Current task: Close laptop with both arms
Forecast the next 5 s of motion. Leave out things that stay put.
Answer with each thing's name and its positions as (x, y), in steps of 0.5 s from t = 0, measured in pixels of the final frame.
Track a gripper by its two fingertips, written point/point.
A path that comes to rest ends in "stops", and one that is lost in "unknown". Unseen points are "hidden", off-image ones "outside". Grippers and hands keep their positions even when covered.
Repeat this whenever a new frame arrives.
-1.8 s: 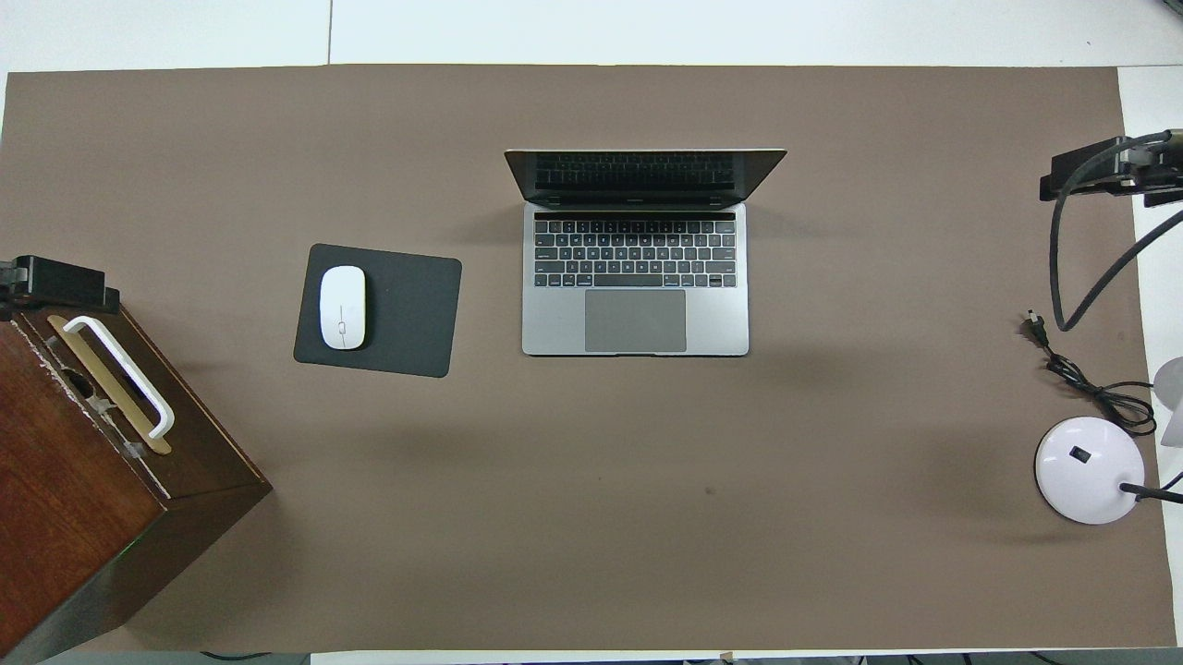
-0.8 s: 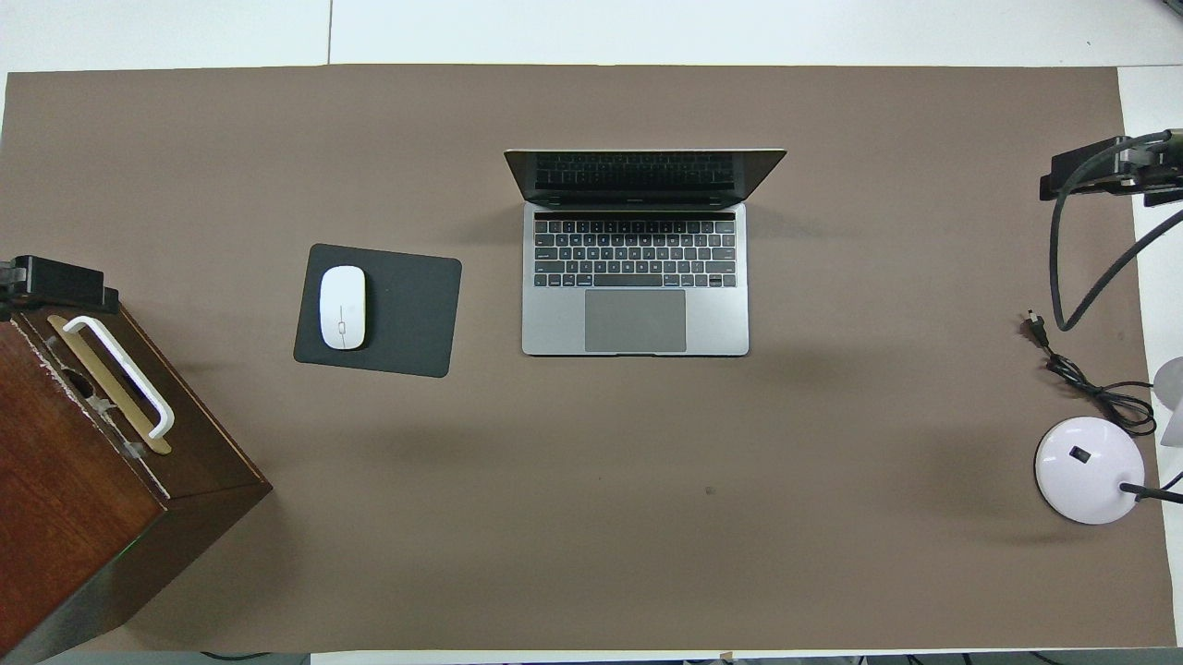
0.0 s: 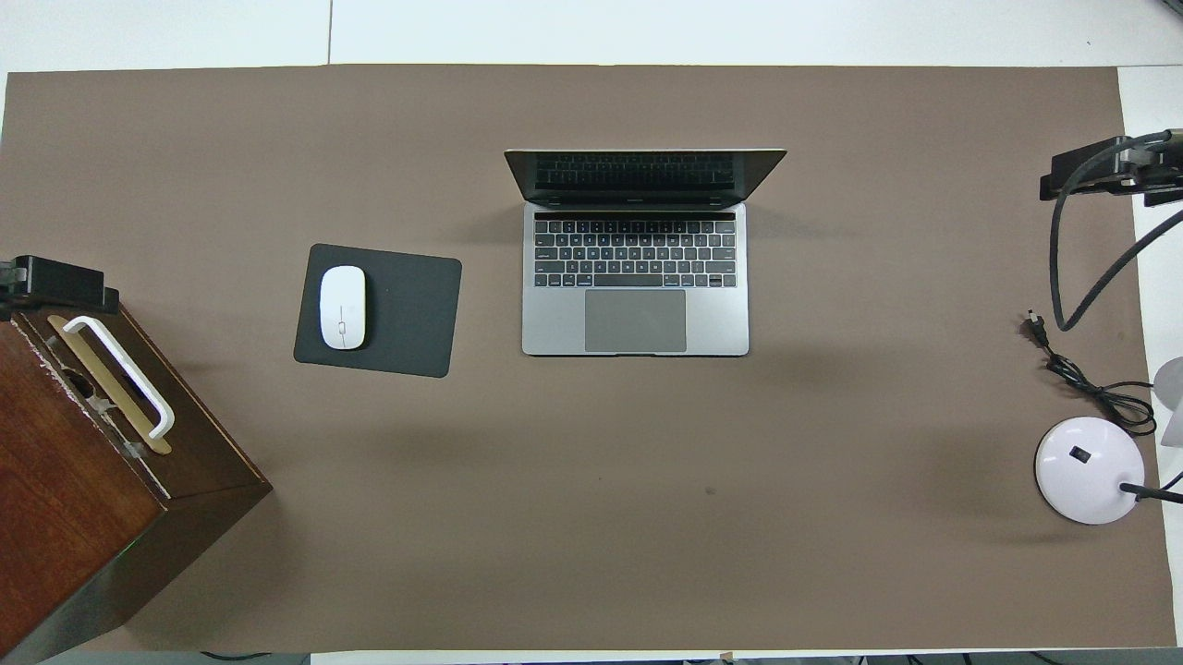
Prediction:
robot's left gripper: (104, 300)/(4, 309) (104, 300)/(4, 309) (101, 301)/(15, 310) (68, 304)/(65, 305) (63, 281)/(62, 281) (141, 246)/(140, 246) (288, 257)/(287, 257) (410, 290)/(409, 290) (496, 303)/(496, 302) (515, 308)/(514, 308) (528, 308)/(528, 308)
robot's right gripper: (1147, 192)/(1048, 187) (1147, 192)/(1049, 186) (1150, 183)/(1051, 178) (1127, 155)/(1051, 150) (1039, 138)/(1037, 138) (972, 140)/(971, 139) (878, 131)/(878, 130) (751, 144)/(751, 143) (665, 173)/(664, 173) (654, 164)/(654, 164) (699, 127)/(698, 127)

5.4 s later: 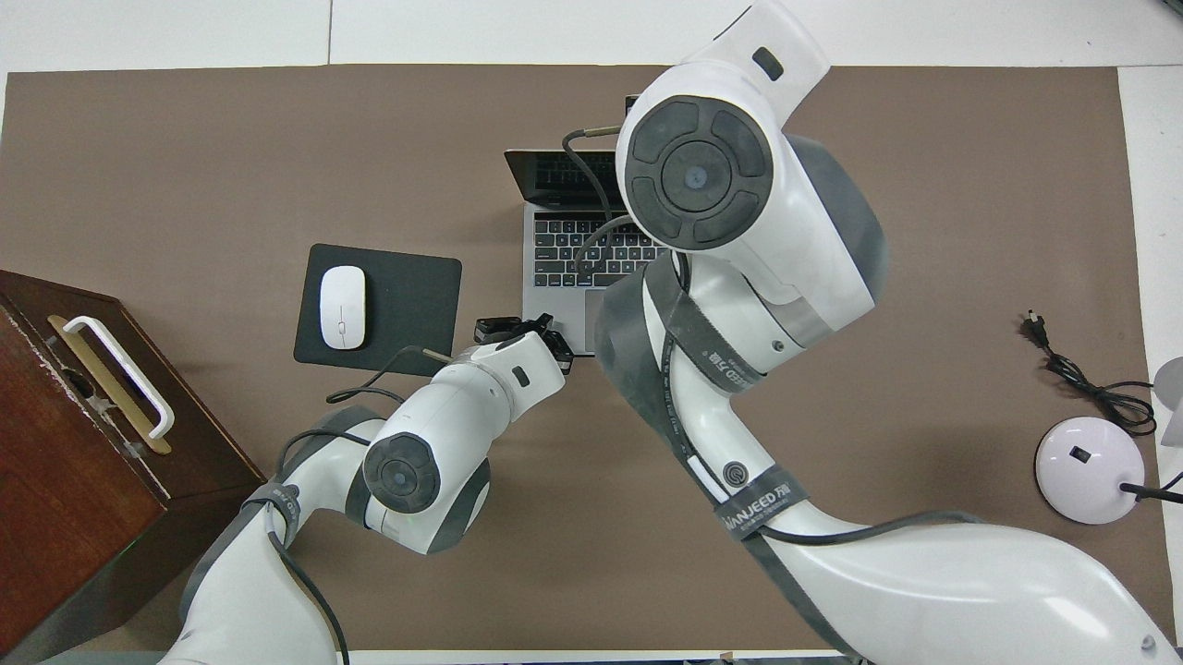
silver laptop: (640, 253) (640, 253) (640, 253) (640, 253) (640, 253) (640, 253) (640, 257) (639, 266) (638, 275) stops
robot's right gripper: (700, 97)/(699, 97) (696, 72)/(695, 72) (699, 67)/(698, 67) (691, 81)/(690, 81) (688, 107)/(688, 107) (684, 122)/(683, 122) (675, 144)/(674, 144) (670, 170)/(670, 170) (670, 184)/(670, 183) (666, 209)/(665, 208) (655, 229)/(654, 229)

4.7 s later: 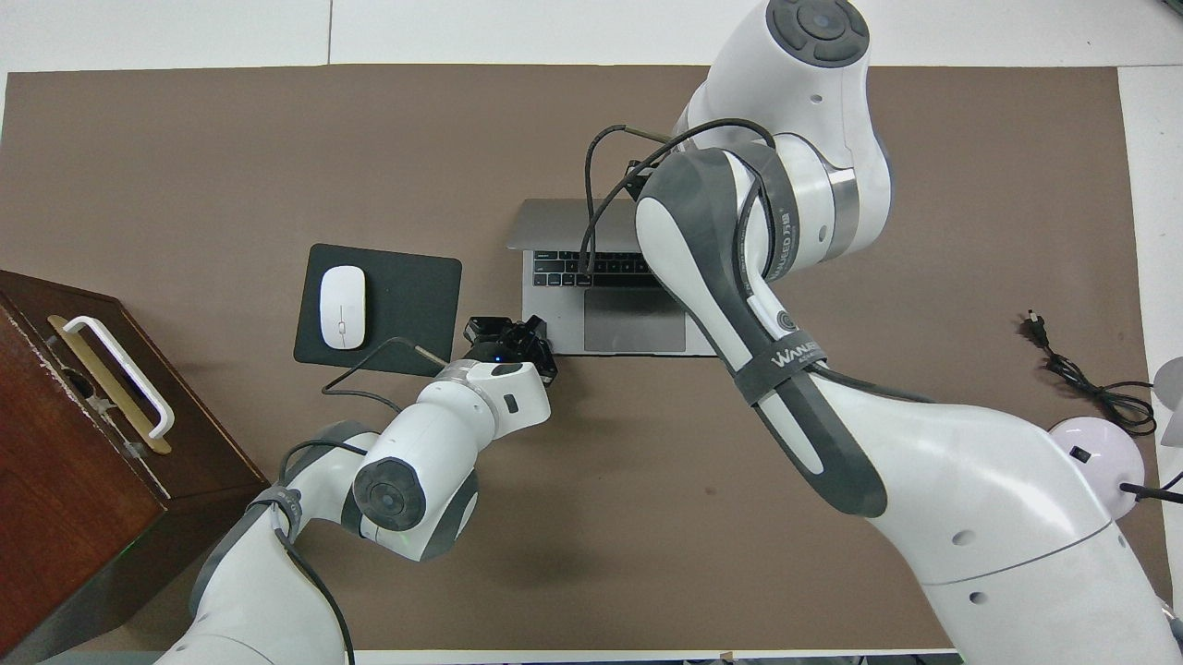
robot's right gripper: (659, 221)/(659, 221) (653, 233)/(652, 233) (651, 232)/(651, 232) (638, 234)/(637, 233) (630, 237)/(629, 236) (627, 241)/(627, 240) (624, 240)/(623, 240) (622, 239)/(622, 239) (644, 242)/(643, 242) (776, 205)/(775, 205) (951, 156)/(901, 162)

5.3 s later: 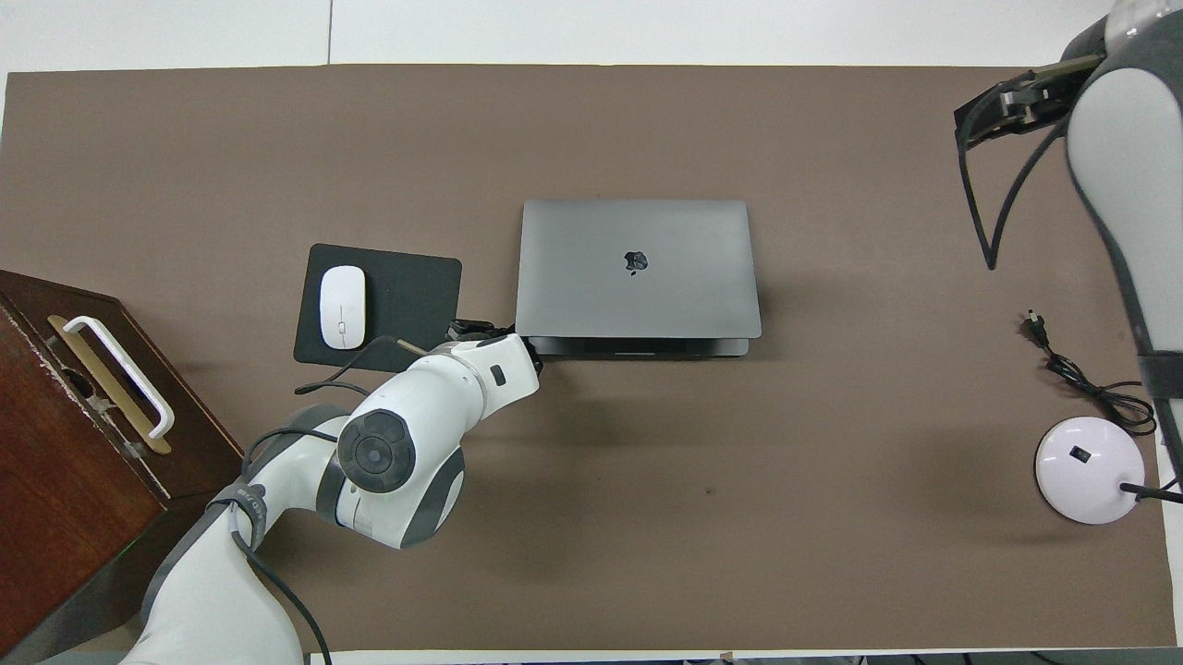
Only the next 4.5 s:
robot's left gripper: (517, 328)/(517, 328) (494, 350)/(494, 350) (462, 346)/(461, 346) (341, 306)/(340, 306) (187, 306)/(173, 307) (110, 301)/(17, 311) (98, 322)/outside (116, 335)/(14, 345) stops
robot's right gripper: (1056, 123)/(965, 138) outside/(1071, 137) (1173, 209)/(1070, 219) (1148, 243)/(1047, 247) stops

